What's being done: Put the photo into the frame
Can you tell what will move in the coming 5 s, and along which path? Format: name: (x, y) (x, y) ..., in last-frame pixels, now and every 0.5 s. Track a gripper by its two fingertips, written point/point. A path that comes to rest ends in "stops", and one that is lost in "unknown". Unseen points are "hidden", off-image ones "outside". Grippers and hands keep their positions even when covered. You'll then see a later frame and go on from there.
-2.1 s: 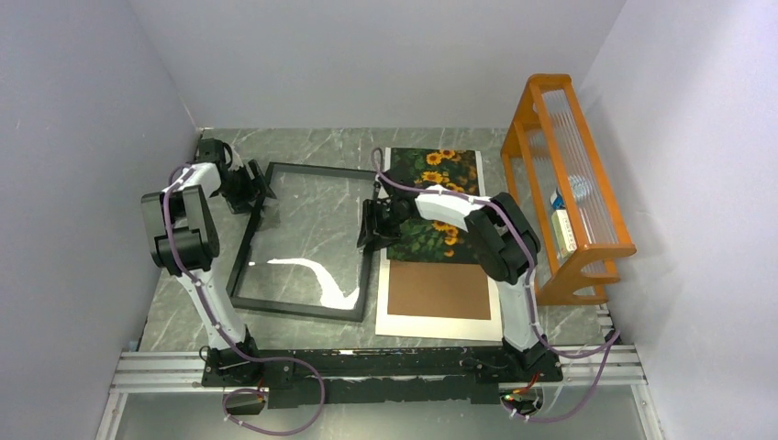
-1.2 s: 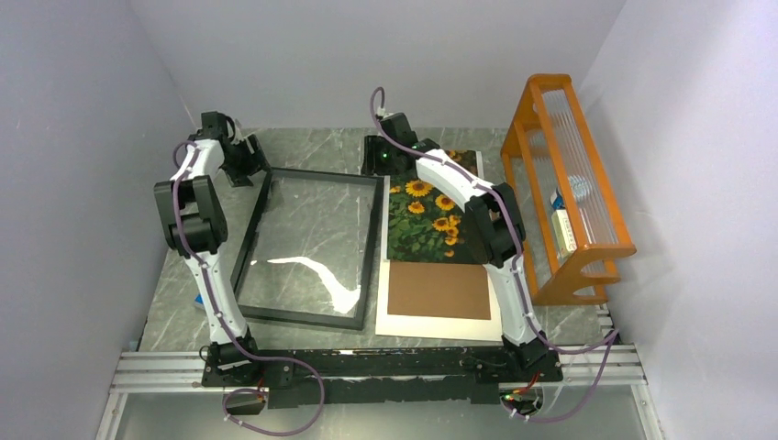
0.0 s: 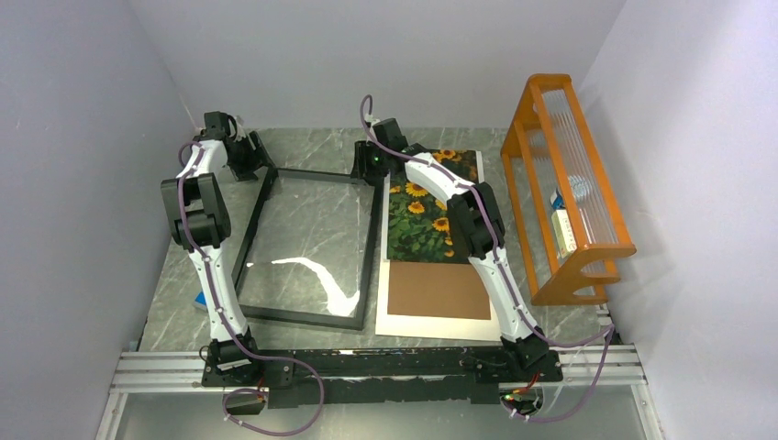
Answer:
robot's left gripper: (258, 177)/(275, 166) (262, 176)/(274, 169) (260, 178)/(277, 169) (261, 180)/(283, 170) (262, 182)/(285, 173) (264, 184)/(283, 177) (263, 185)/(283, 178) (265, 185)/(288, 177) (266, 185)/(288, 176) (257, 191)/(282, 180) (232, 246)/(260, 226)
robot's right gripper: (351, 177)/(362, 176) (350, 179)/(361, 178) (347, 184)/(353, 183) (345, 188)/(351, 187) (345, 177)/(356, 176) (354, 170)/(367, 169) (354, 174)/(366, 173) (352, 182)/(363, 181) (349, 183)/(358, 182) (347, 179)/(359, 177) (345, 156)/(366, 153)

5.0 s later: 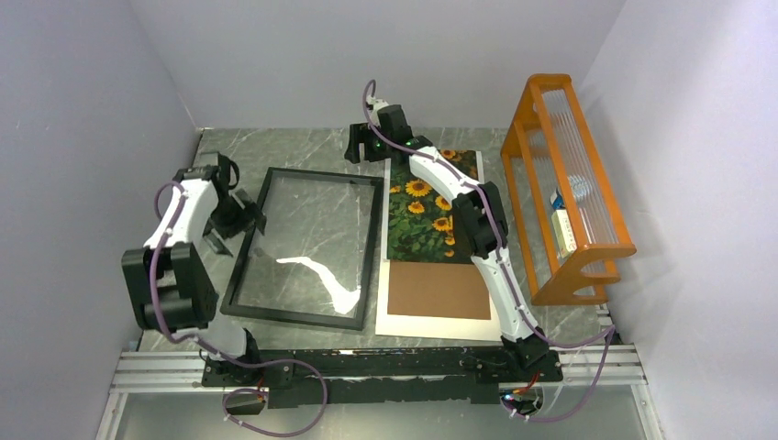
black picture frame with clear pane: (306, 246) (306, 246) (306, 246) (309, 244) (326, 232) (332, 213) (332, 213) (329, 213) (310, 212) (304, 213) (304, 213)
sunflower photo: (435, 204) (435, 204) (435, 204) (438, 205) (453, 211) (464, 214) (464, 214) (465, 214) (465, 216) (461, 221) (461, 221)
white mat border: (438, 265) (438, 265) (438, 265) (438, 265) (438, 265) (439, 265) (439, 265) (439, 265) (440, 267) (445, 281) (445, 281)
brown backing board: (438, 265) (438, 265) (438, 265) (438, 265) (438, 265) (439, 265) (439, 265) (439, 265) (440, 267) (445, 281) (445, 281)
robot's left gripper: (233, 254)/(261, 233) (248, 305)/(274, 278) (264, 321)/(284, 292) (269, 319)/(288, 290) (270, 285)/(287, 258) (248, 258)/(263, 232) (245, 247)/(259, 221) (246, 246)/(259, 219) (222, 223)/(234, 198) (216, 208)/(229, 186) (216, 218)/(232, 195)
robot's right gripper: (345, 157)/(367, 153) (346, 170)/(368, 164) (342, 177)/(363, 171) (343, 179)/(360, 175) (348, 172)/(362, 172) (345, 176)/(361, 177) (389, 151)/(409, 156) (385, 165)/(405, 170) (376, 185)/(393, 188) (370, 210)/(388, 210) (368, 179)/(384, 180)

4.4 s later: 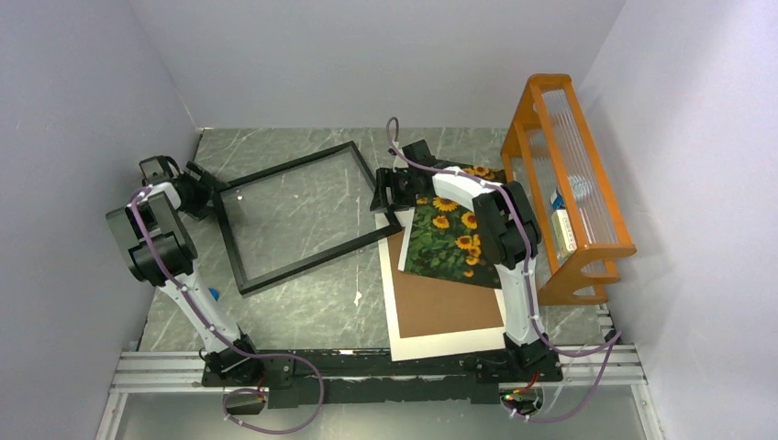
robot's right gripper: (370, 209)/(388, 209) (368, 181)/(385, 182) (371, 187)/(380, 188) (370, 192)/(377, 192) (367, 191)/(375, 193) (363, 187)/(369, 192) (360, 196)/(367, 203) (360, 197)/(362, 199) (361, 200)/(368, 204) (361, 192)/(377, 199) (374, 194)/(387, 197)

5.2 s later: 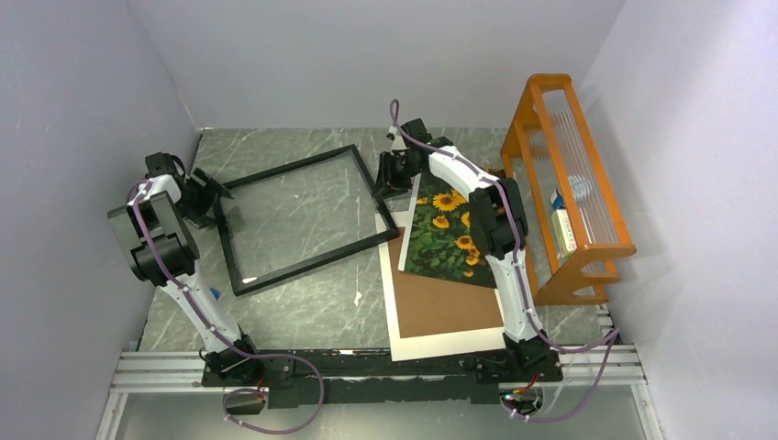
robot's left gripper: (217, 221)/(232, 198) (217, 221)/(232, 198) (217, 221)/(232, 199) (202, 214)/(220, 192) (200, 164)/(221, 147) (240, 166)/(255, 151) (239, 177)/(252, 161) (231, 203)/(245, 183) (234, 232)/(249, 208) (217, 243)/(235, 217) (244, 217)/(267, 195)
robot's right gripper: (372, 196)/(379, 198) (364, 206)/(371, 207) (360, 200)/(369, 201) (379, 179)/(396, 183) (377, 229)/(392, 231) (368, 252)/(381, 253) (356, 239)/(375, 242) (359, 199)/(375, 206) (357, 185)/(373, 192) (366, 174)/(386, 182) (418, 227)/(442, 234)

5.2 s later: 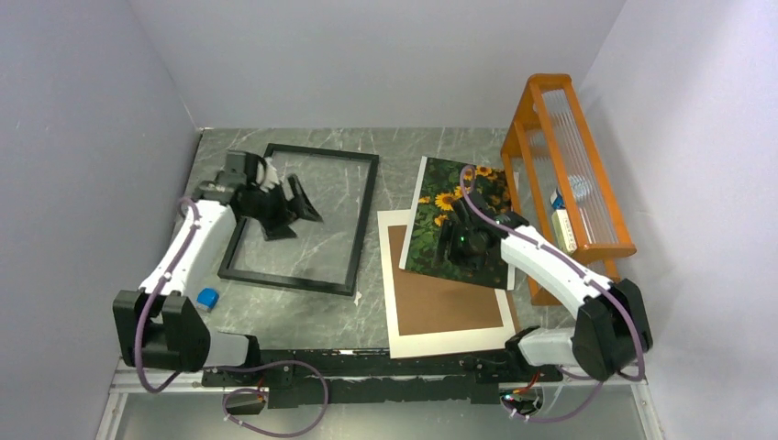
robot's left gripper: (295, 233)/(319, 217) (351, 305)/(379, 300) (393, 349)/(419, 347) (399, 346)/(424, 340) (399, 343)/(419, 335) (398, 342)/(409, 338) (405, 328)/(408, 327) (395, 342)/(404, 339) (400, 339)/(401, 338) (411, 328)/(417, 325) (414, 320)/(414, 320)
robot's right gripper: (434, 264)/(459, 271) (439, 293)/(462, 301) (442, 313)/(465, 321) (445, 309)/(469, 316) (449, 328)/(472, 333) (446, 333)/(469, 338) (446, 333)/(469, 338) (446, 333)/(469, 338) (446, 333)/(469, 338) (446, 333)/(468, 338) (438, 326)/(463, 332)

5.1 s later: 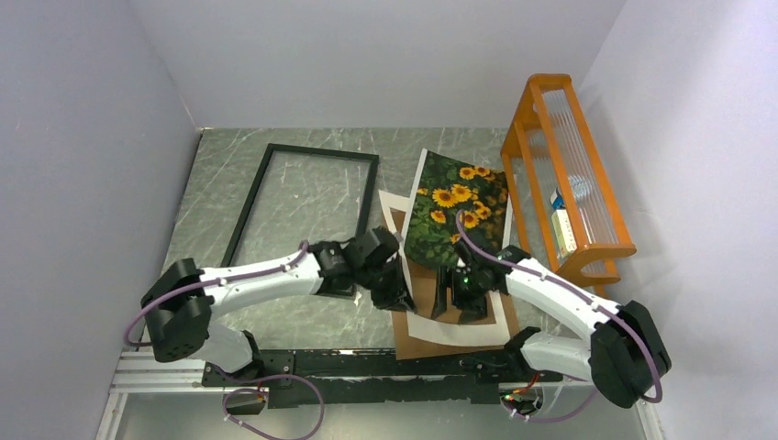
white mat border: (445, 270) (397, 239) (347, 200) (331, 184) (314, 188) (309, 199) (301, 207) stops
robot's left gripper: (416, 309)/(416, 309) (369, 293)/(369, 293) (337, 243)/(337, 243) (328, 208)/(328, 208) (288, 215)/(288, 215) (256, 227)/(256, 227) (245, 228)/(245, 228) (259, 230)/(259, 230) (255, 231)/(255, 231) (244, 228)/(267, 232) (231, 227)/(265, 234)
robot's right gripper: (433, 316)/(458, 321) (420, 243)/(449, 250) (402, 220)/(429, 231) (416, 193)/(439, 210) (413, 207)/(436, 222) (416, 217)/(439, 230) (415, 222)/(439, 234) (416, 225)/(441, 236) stops

